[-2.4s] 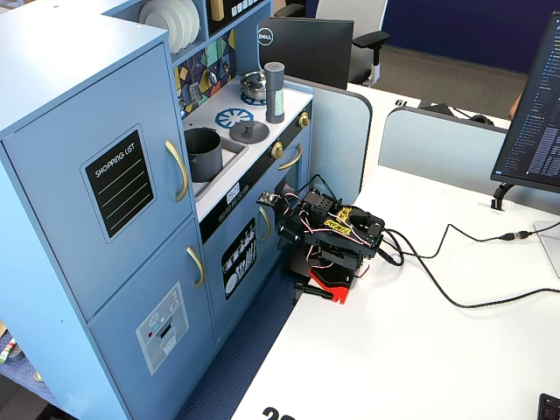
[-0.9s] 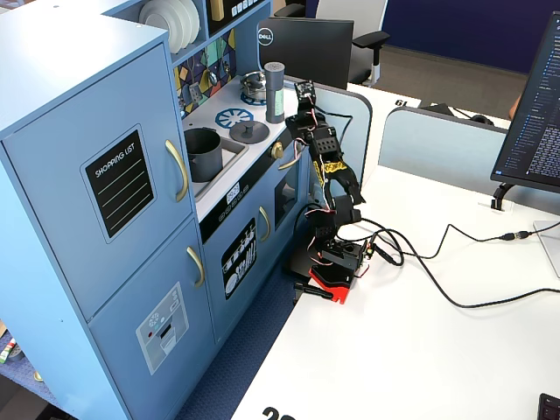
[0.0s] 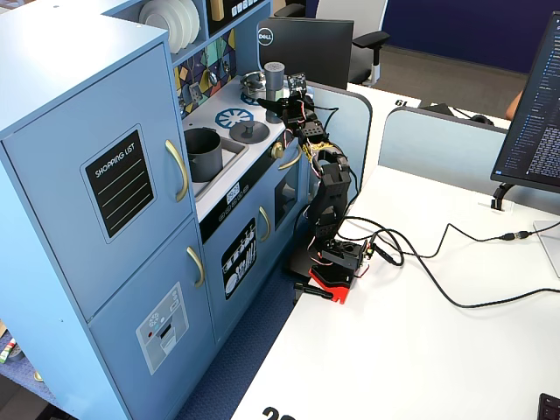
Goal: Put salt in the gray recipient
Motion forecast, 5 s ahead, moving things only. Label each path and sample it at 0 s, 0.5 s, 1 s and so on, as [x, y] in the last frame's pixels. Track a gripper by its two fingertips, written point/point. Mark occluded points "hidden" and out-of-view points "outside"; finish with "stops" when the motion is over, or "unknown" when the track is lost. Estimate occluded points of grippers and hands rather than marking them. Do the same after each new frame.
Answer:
gray salt shaker with green label: [275, 93] [273, 92] [263, 87] [241, 83] [214, 107] [197, 121] [195, 122] [194, 123] [194, 125] [194, 123] [199, 116]
robot gripper: [256, 101]/[283, 94] [253, 90]/[278, 83] [246, 80]/[266, 77] [225, 73]/[243, 78] [197, 90]/[205, 107] [179, 101]/[182, 126] [179, 102]/[181, 127] [180, 104]/[181, 129] [180, 106]/[181, 130] [180, 105]/[181, 129] [183, 99]/[188, 122]

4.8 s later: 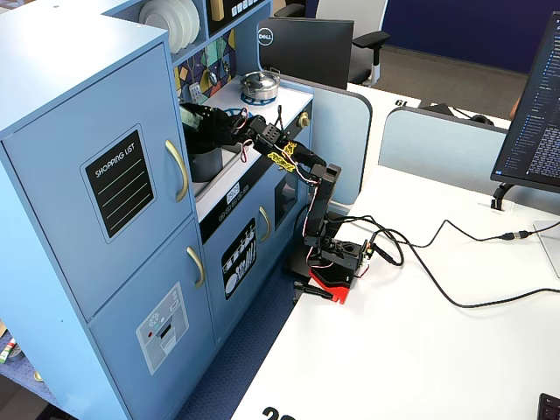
gray salt shaker with green label: [194, 122] [206, 108] [264, 65] [270, 74] [272, 80] [274, 86] [274, 89] stops
robot gripper: [179, 103]/[181, 128] [189, 92]/[198, 114] [248, 57]/[270, 57] [256, 72]/[275, 66] [258, 77]/[276, 72] [259, 82]/[278, 77] [259, 85]/[279, 80] [260, 88]/[279, 83] [261, 93]/[281, 87] [259, 97]/[283, 90] [263, 115]/[285, 110]

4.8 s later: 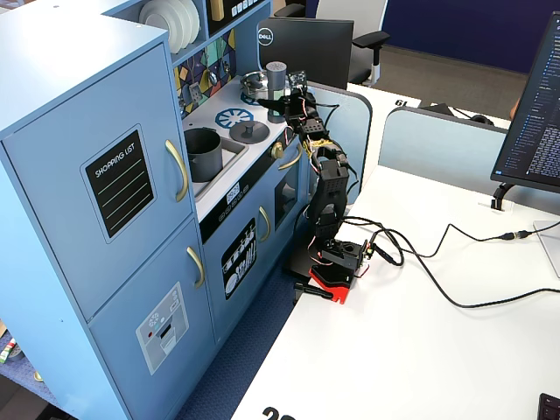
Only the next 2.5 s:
robot gripper: [257, 101]/[285, 94] [273, 145]/[285, 143] [277, 192]/[283, 191] [275, 240]/[280, 239] [277, 248]/[281, 246] [279, 249]/[283, 246]

